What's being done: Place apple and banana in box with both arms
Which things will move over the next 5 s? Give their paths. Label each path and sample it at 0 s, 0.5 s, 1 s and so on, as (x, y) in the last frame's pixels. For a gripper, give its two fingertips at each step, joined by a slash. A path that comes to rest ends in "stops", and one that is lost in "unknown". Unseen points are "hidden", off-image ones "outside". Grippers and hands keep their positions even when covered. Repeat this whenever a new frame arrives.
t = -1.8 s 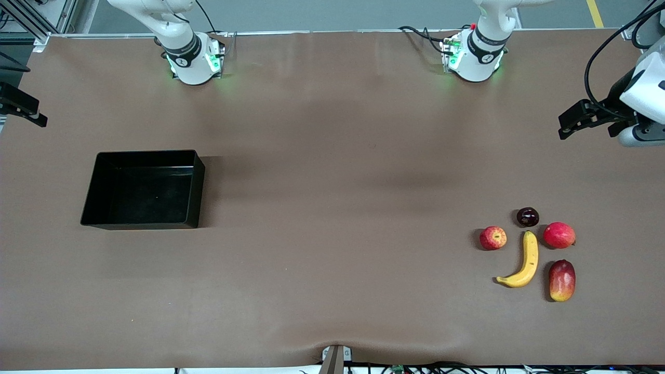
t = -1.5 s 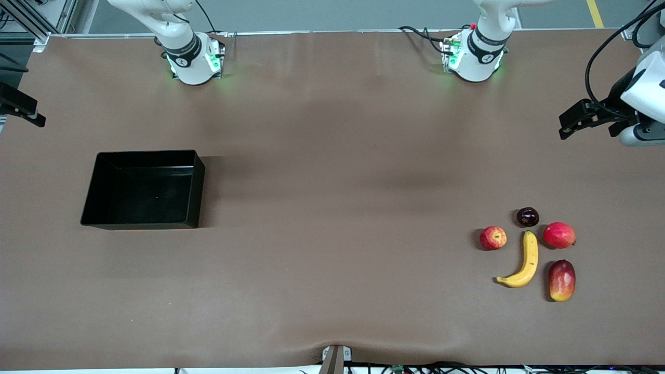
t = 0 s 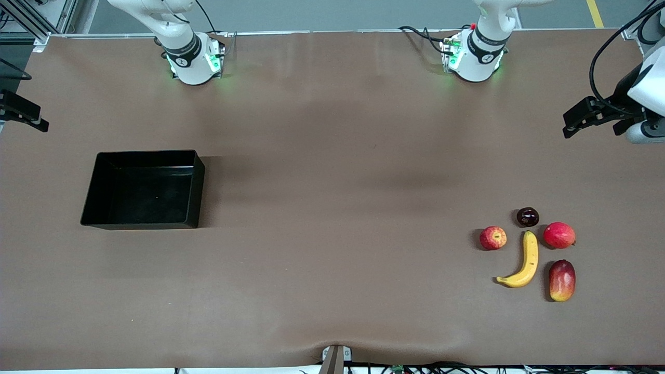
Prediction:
black box: (143, 190) (143, 190) (143, 190) (143, 190) (143, 190) (145, 190) (148, 185) (195, 178) (289, 182) (348, 196) (363, 200)
robot's left gripper: (566, 135)/(612, 132) (566, 135)/(611, 132) (563, 135)/(609, 132) (562, 134)/(608, 132) (560, 134)/(606, 132) (558, 134)/(604, 133) (558, 135)/(604, 133) (559, 135)/(604, 133) (560, 138)/(606, 137) (559, 143)/(604, 141) (556, 145)/(601, 143)
robot's right gripper: (0, 131)/(46, 128) (4, 143)/(46, 142) (33, 177)/(68, 179) (50, 190)/(81, 191) (69, 193)/(97, 192) (97, 187)/(106, 187) (97, 183)/(98, 183) (133, 176)/(134, 176) (234, 176)/(236, 176) (300, 182)/(302, 183) (314, 188)/(317, 188)

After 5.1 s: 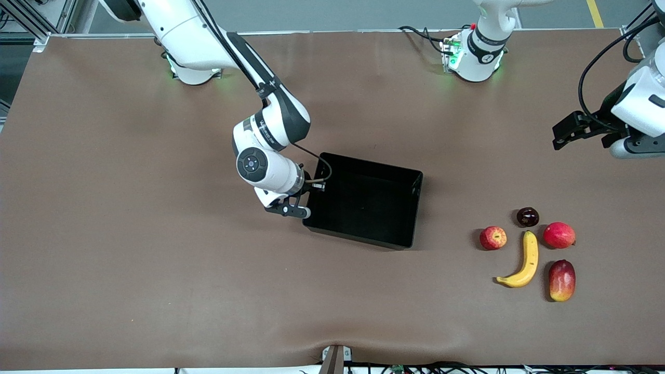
red apple: (494, 238) (494, 238) (494, 238) (494, 238) (494, 238) (493, 238) (494, 238) (483, 232) (430, 212) hidden hidden
robot's left gripper: (556, 147)/(601, 145) (552, 156)/(596, 155) (522, 205)/(559, 204) (501, 236)/(534, 236) (494, 240)/(523, 239) (484, 241)/(511, 240) (485, 240)/(503, 239) (479, 236)/(499, 236) (424, 210)/(445, 212) (378, 196)/(398, 195) (375, 197)/(393, 196)
robot's right gripper: (312, 189)/(319, 190) (270, 188)/(300, 192) (187, 183)/(221, 192) (93, 176)/(132, 180) (29, 155)/(66, 158) (26, 139)/(64, 139) (28, 138)/(68, 138) (26, 137)/(65, 137) (23, 142)/(63, 142) stops

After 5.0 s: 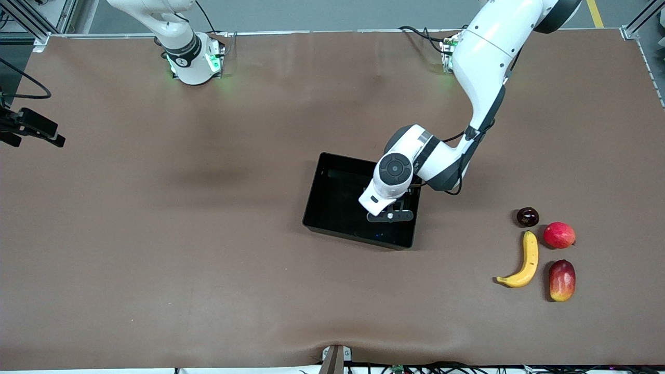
yellow banana: (524, 263) (524, 263) (524, 263) (524, 263) (524, 263) (524, 263) (523, 263) (517, 261) (494, 255) (449, 238) (409, 224)
robot's left gripper: (375, 197)/(393, 196) (371, 203)/(399, 202) (405, 224)/(438, 220) (467, 244)/(501, 244) (491, 256)/(525, 262) (511, 263)/(542, 275) (515, 262)/(544, 272) (515, 266)/(526, 269) (498, 259)/(509, 263) (436, 237)/(448, 239) (368, 208)/(379, 208)

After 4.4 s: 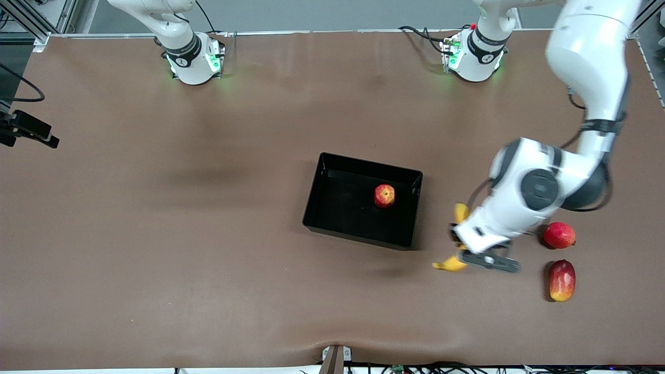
yellow banana: (458, 241) (419, 227) (379, 214) (344, 202) stops
robot's left gripper: (458, 244)/(470, 246) (377, 212)/(389, 213) (353, 199)/(363, 199) (344, 203)/(354, 203) (342, 203)/(352, 203) (337, 212)/(360, 212) (379, 221)/(413, 217) (462, 211)/(503, 205) (518, 193)/(563, 189) (527, 172)/(574, 169) (542, 136)/(589, 135)

